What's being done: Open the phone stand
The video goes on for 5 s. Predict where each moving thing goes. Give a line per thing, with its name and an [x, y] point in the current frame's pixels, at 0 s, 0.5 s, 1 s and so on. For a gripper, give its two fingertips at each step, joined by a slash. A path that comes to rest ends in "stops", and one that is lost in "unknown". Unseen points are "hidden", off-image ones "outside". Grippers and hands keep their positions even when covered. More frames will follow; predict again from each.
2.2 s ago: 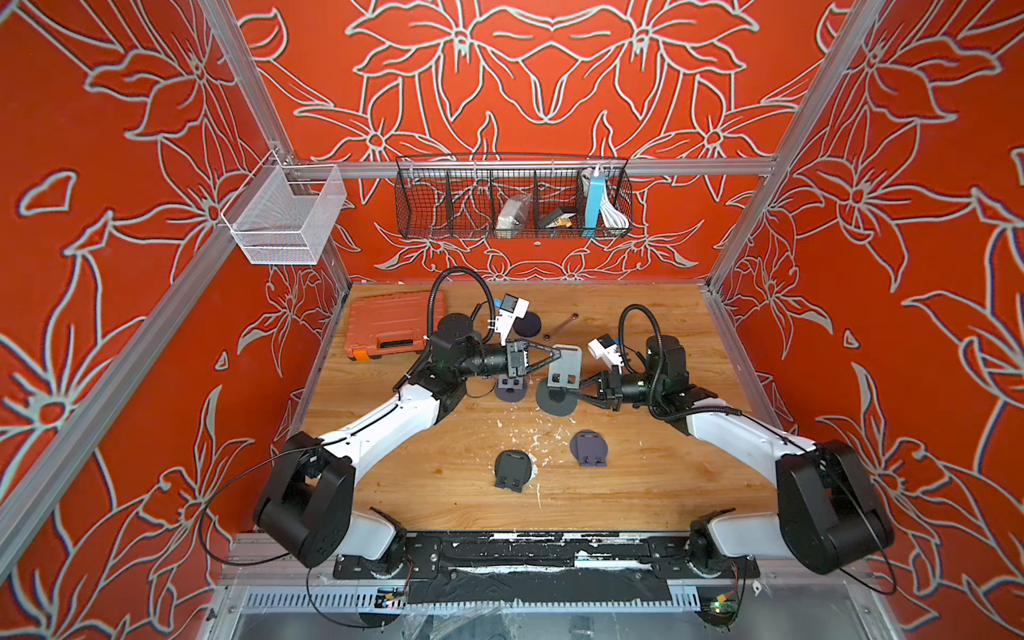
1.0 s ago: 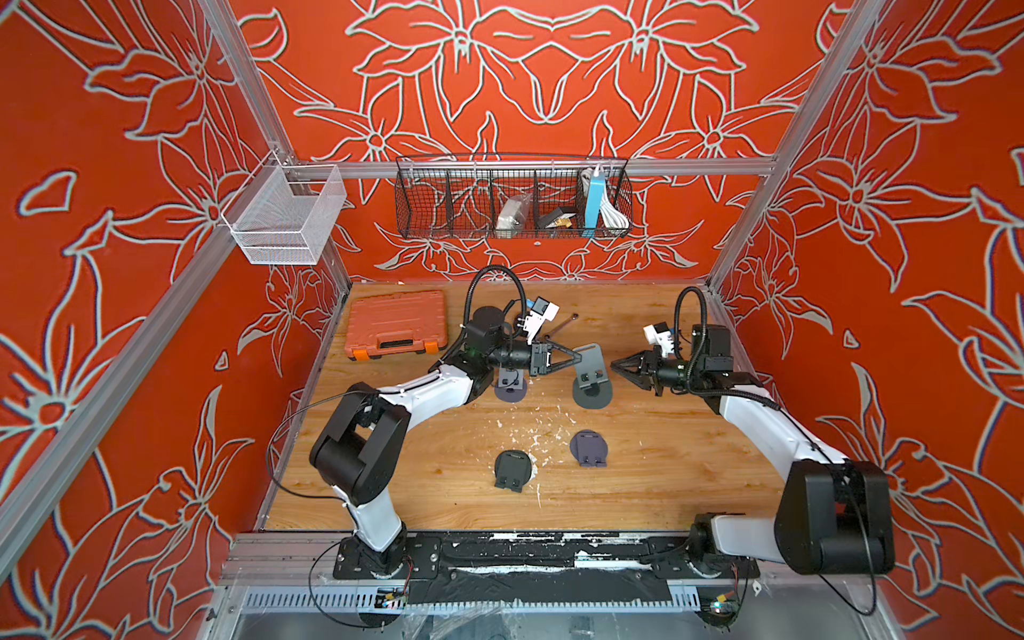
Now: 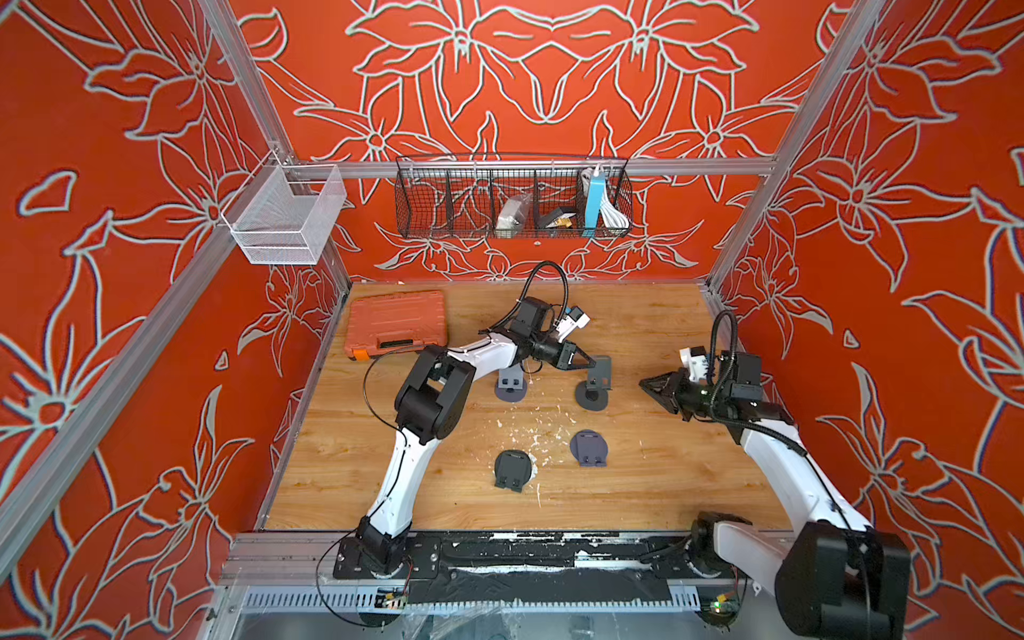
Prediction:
dark grey phone stand: [512, 469] [512, 469] [512, 469] [512, 469] [512, 469] [512, 469] [512, 469] [513, 470] [516, 466] [519, 448] [522, 430]
robot's left gripper: [594, 364]/[594, 364] [587, 362]/[589, 363] [581, 364]/[587, 366] [559, 348]/[569, 352] [514, 426]/[527, 427] [498, 454]/[511, 455] [500, 458]/[511, 459] [503, 462]/[514, 462] [515, 464]/[516, 464] [521, 459]/[521, 459] [517, 424]/[517, 423]
robot's right gripper: [642, 382]/[644, 386] [641, 383]/[643, 386] [641, 382]/[643, 386] [646, 375]/[648, 378] [612, 389]/[615, 391] [589, 409]/[591, 410] [581, 409]/[584, 410] [581, 407]/[583, 408] [581, 409]/[583, 410] [581, 413]/[583, 414] [571, 409]/[575, 411]

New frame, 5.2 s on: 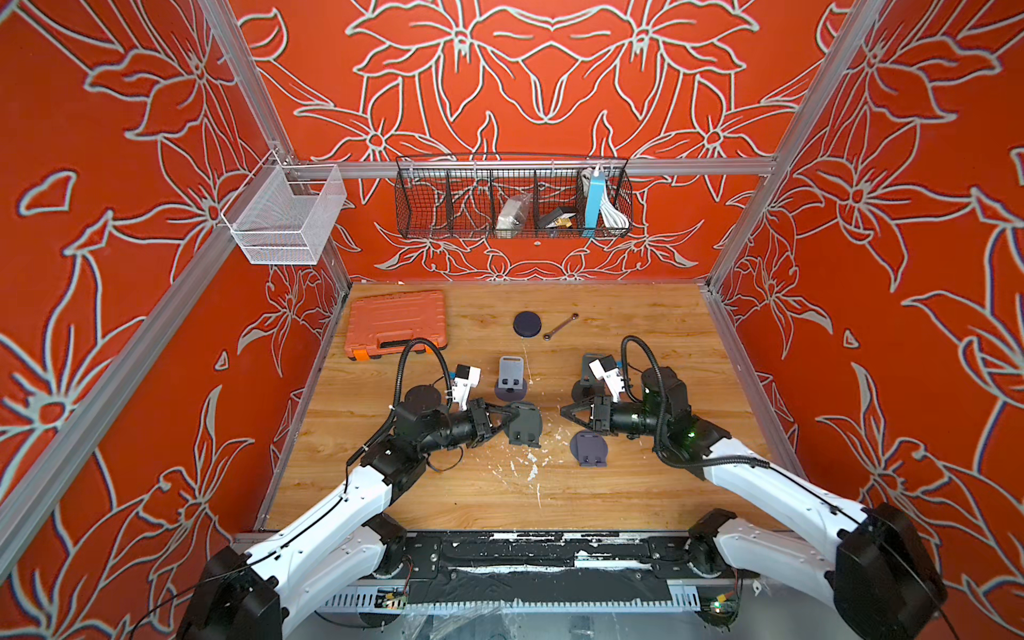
dark grey phone stand: [523, 422] [522, 418] [522, 418] [517, 410] [513, 404] [506, 400] [502, 403] [507, 409] [512, 414] stops
robot's left gripper: [517, 414]/[518, 414] [517, 408]/[517, 407] [517, 406]/[517, 406] [512, 400]/[512, 400] [509, 393]/[510, 392] [505, 385]/[506, 385] [505, 382]/[506, 381] [506, 390]/[507, 390] [512, 400]/[512, 400] [511, 403]/[515, 405] [522, 410]/[522, 410]
robot's right gripper: [561, 412]/[565, 414] [541, 416]/[544, 418] [536, 417]/[539, 418] [528, 407]/[528, 407] [524, 404]/[524, 404] [516, 406]/[516, 407] [510, 412]/[510, 412] [514, 418]/[514, 418] [523, 424]/[523, 424] stops

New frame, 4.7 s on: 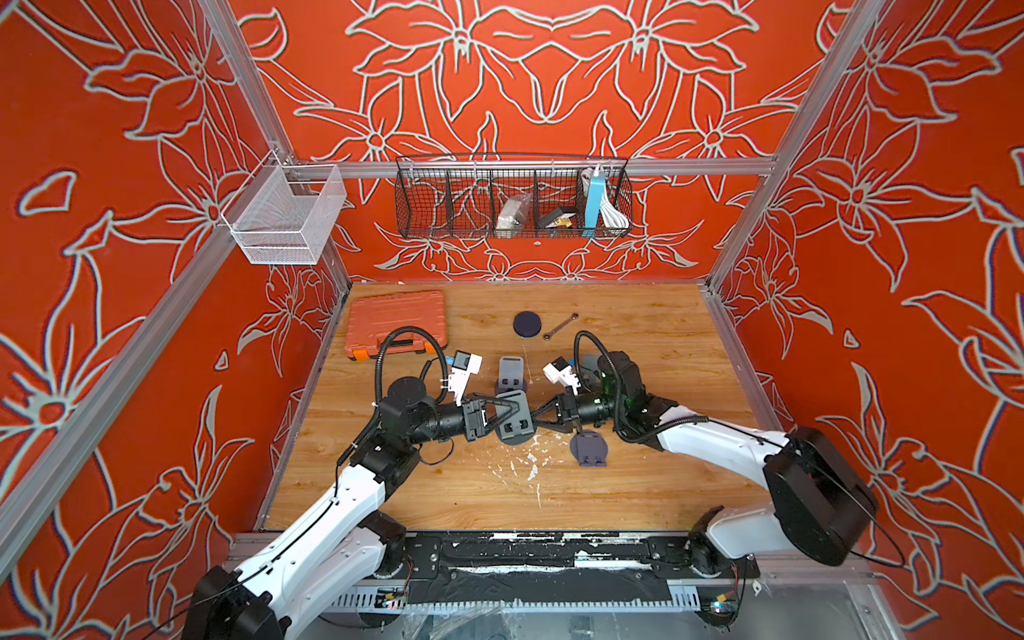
robot's left gripper: [516, 407]/[518, 408] [523, 409]/[524, 409] [530, 396]/[531, 396] [532, 393]/[532, 393] [540, 411]/[540, 411] [540, 413]/[540, 413] [537, 402]/[537, 402] [535, 394]/[536, 394] [534, 393]/[534, 394] [537, 405]/[538, 406] [536, 414]/[537, 415]

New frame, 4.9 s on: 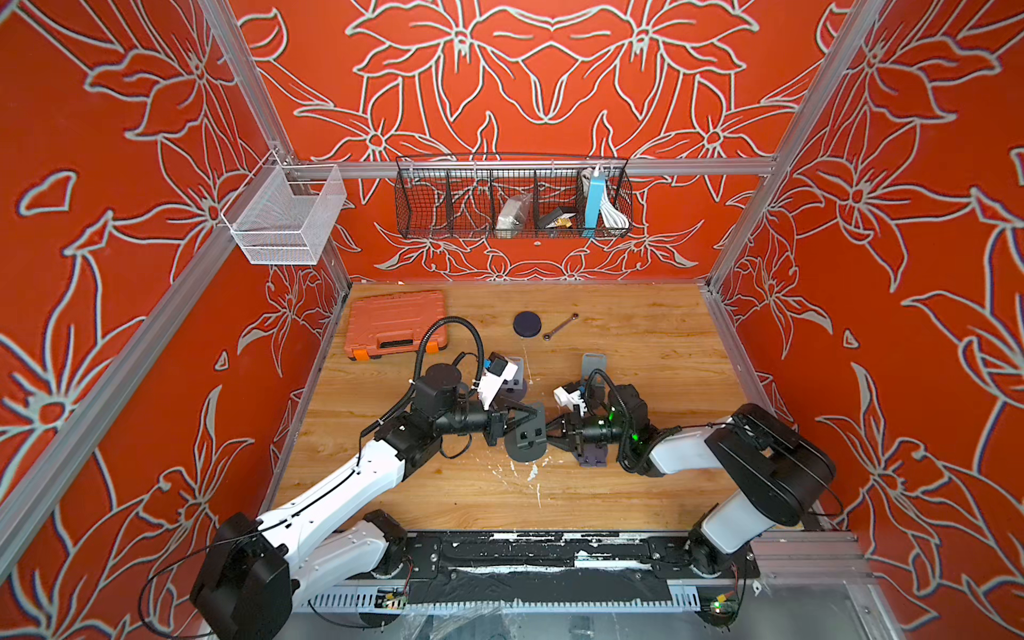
dark grey phone stand: [526, 432] [530, 434] [547, 437] [537, 435] [527, 433] stops
robot's left gripper: [536, 413]/[536, 414] [538, 419]/[539, 419] [543, 426]/[543, 427] [538, 419]/[538, 419] [529, 424]/[529, 425] [529, 421]/[530, 422] [512, 416]/[525, 425] [505, 394]/[525, 403] [550, 447]/[570, 452] [566, 451]/[587, 455] [574, 443]/[592, 445]
robot's right gripper: [533, 435]/[533, 435] [536, 435]/[536, 435] [550, 414]/[554, 419] [561, 423]/[566, 427] [565, 422]/[569, 425] [566, 420]/[570, 423] [568, 419]/[572, 423] [581, 411]/[585, 414] [615, 420]/[619, 423] [623, 432]/[627, 436] [621, 435]/[625, 438]

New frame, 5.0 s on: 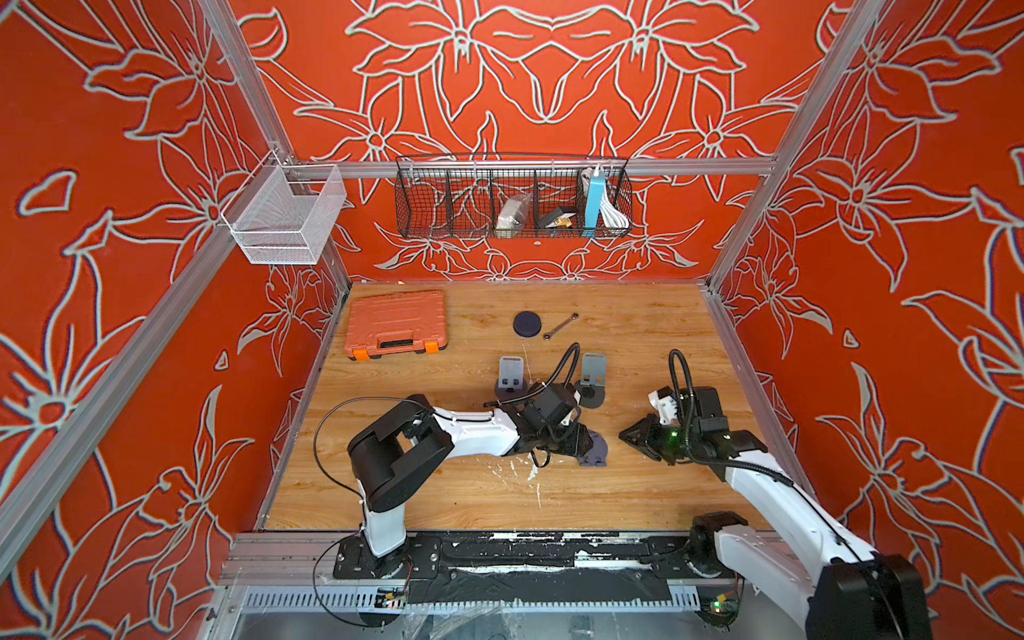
purple-grey phone stand: [589, 448] [592, 450] [597, 448] [595, 434] [585, 416] [582, 414] [581, 409] [581, 405] [573, 406] [568, 409] [565, 412]
robot's left gripper: [574, 443]/[592, 445] [581, 444]/[597, 446] [603, 436]/[604, 436] [593, 439]/[594, 439] [581, 400]/[582, 399] [580, 402]/[581, 402] [582, 400]/[582, 400] [578, 397]/[578, 397] [575, 394]/[575, 394] [569, 394]/[570, 394] [567, 401]/[568, 401]
robot's right gripper: [621, 435]/[625, 438] [621, 435]/[625, 438] [623, 434]/[627, 438] [628, 431]/[632, 435] [623, 414]/[625, 419] [605, 414]/[606, 418] [598, 414]/[599, 418] [590, 409]/[590, 409] [583, 409]/[583, 409] [571, 421]/[571, 421] [570, 426]/[570, 426]

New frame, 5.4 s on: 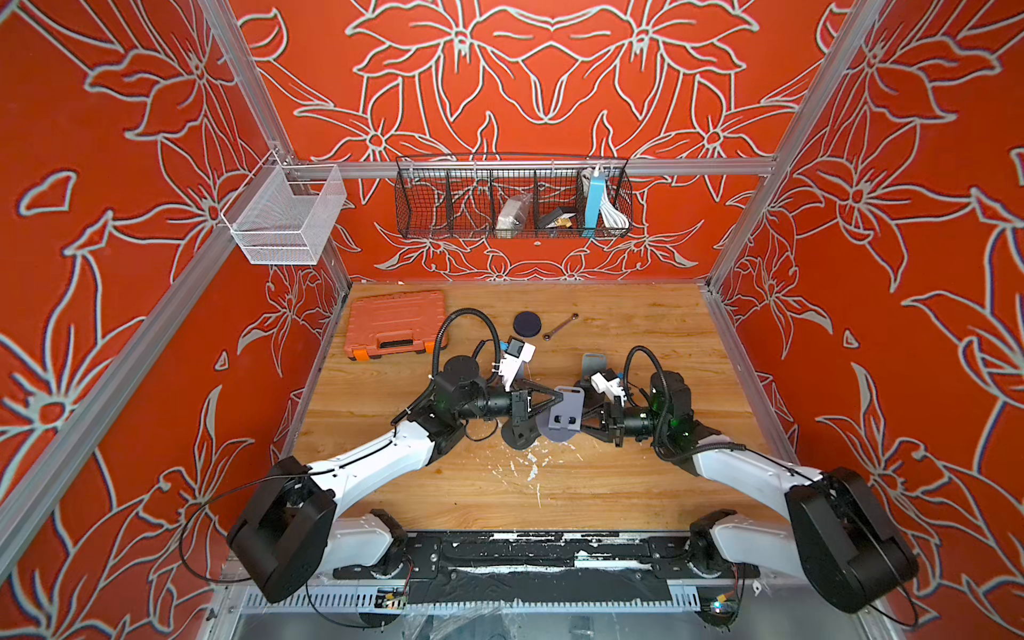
purple-grey phone stand: [562, 414] [570, 417] [579, 419] [594, 437] [600, 443] stops
robot's left gripper: [561, 394]/[561, 395] [563, 400]/[564, 400] [575, 411]/[575, 411] [590, 427]/[590, 427] [603, 432]/[604, 432] [607, 430]/[608, 431] [601, 422]/[607, 429] [588, 401]/[601, 411] [476, 362]/[504, 361] [414, 384]/[450, 381] [405, 381]/[441, 381]
robot's right gripper: [570, 425]/[570, 426] [574, 422]/[574, 422] [591, 420]/[592, 421] [621, 413]/[624, 417] [647, 410]/[650, 413] [650, 409]/[652, 412] [651, 408]/[654, 411] [656, 396]/[658, 398] [667, 358]/[689, 365] [656, 368]/[695, 371] [654, 374]/[693, 374]

